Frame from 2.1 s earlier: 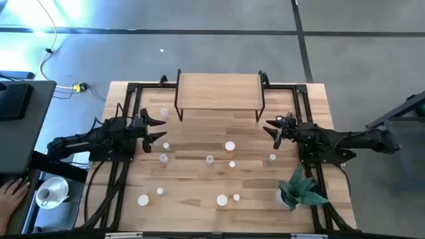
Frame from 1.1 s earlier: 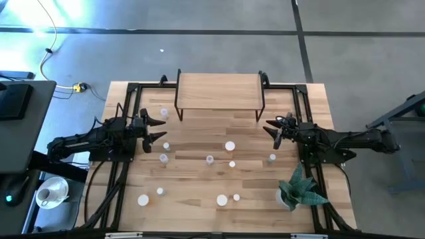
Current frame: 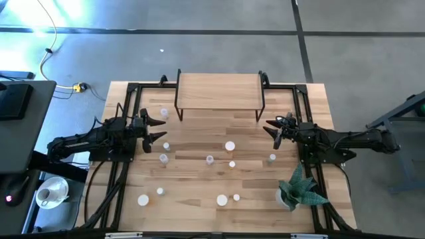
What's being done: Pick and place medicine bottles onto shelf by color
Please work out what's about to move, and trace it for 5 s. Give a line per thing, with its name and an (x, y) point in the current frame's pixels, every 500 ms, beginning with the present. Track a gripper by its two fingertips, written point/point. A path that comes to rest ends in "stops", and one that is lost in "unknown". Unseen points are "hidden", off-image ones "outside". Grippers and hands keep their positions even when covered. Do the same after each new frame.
robot's left gripper: (166, 124)/(167, 133) (166, 124)/(167, 133) (166, 124)/(167, 133) (166, 124)/(167, 133) (166, 124)/(167, 133) (166, 124)/(167, 133) (166, 122)/(167, 130) (162, 113)/(165, 121) stops

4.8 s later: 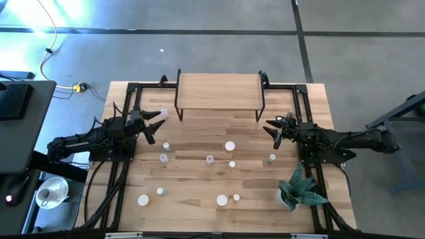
robot's left gripper: (162, 113)/(165, 120) (163, 114)/(166, 122) (157, 108)/(159, 117) (164, 120)/(165, 129) (171, 124)/(173, 133) (163, 134)/(164, 142) (162, 138)/(165, 146) (161, 142)/(167, 147) (163, 143)/(169, 148) stops

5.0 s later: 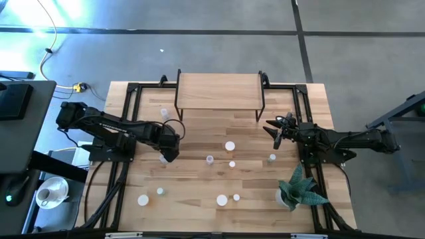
robot's left gripper: (164, 145)/(167, 148) (173, 140)/(176, 144) (182, 106)/(185, 110) (178, 67)/(181, 69) (184, 76)/(188, 78) (185, 78)/(189, 80) (184, 79)/(188, 82) (184, 76)/(188, 79) (184, 79)/(187, 82) stops

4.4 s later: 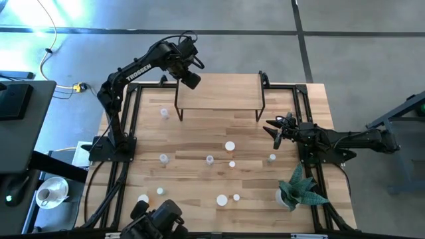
robot's left gripper: (183, 78)/(187, 81) (183, 79)/(187, 82) (183, 79)/(188, 82) (183, 78)/(188, 81) (185, 79)/(189, 83) (186, 81)/(191, 84) (188, 72)/(192, 76) (187, 87)/(191, 91) (192, 106)/(194, 111) (203, 133)/(204, 139) (203, 159)/(201, 166)

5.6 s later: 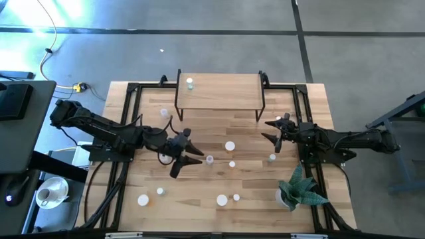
robot's left gripper: (204, 156)/(202, 163) (198, 148)/(198, 155) (190, 143)/(190, 149) (186, 136)/(187, 142) stops
robot's right gripper: (261, 133)/(264, 123) (260, 138)/(264, 124) (260, 136)/(265, 122) (265, 123)/(269, 110) (265, 118)/(270, 103) (254, 128)/(254, 110) (240, 140)/(239, 124) (232, 144)/(236, 129) (228, 151)/(232, 135) (228, 153)/(231, 138) (227, 154)/(230, 140)

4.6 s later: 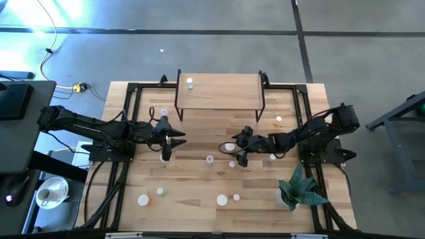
large orange bottle with white cap: (230, 147) (230, 147) (230, 147) (230, 147) (230, 147) (233, 129) (255, 82) (254, 77) (252, 79) (249, 81) (249, 82)
robot's right gripper: (228, 154)/(231, 139) (227, 154)/(230, 141) (228, 152)/(230, 142) (228, 151)/(230, 143) (228, 151)/(230, 143) (230, 130)/(233, 122) (252, 84)/(259, 78) (250, 78)/(257, 74) (246, 83)/(253, 79) stops

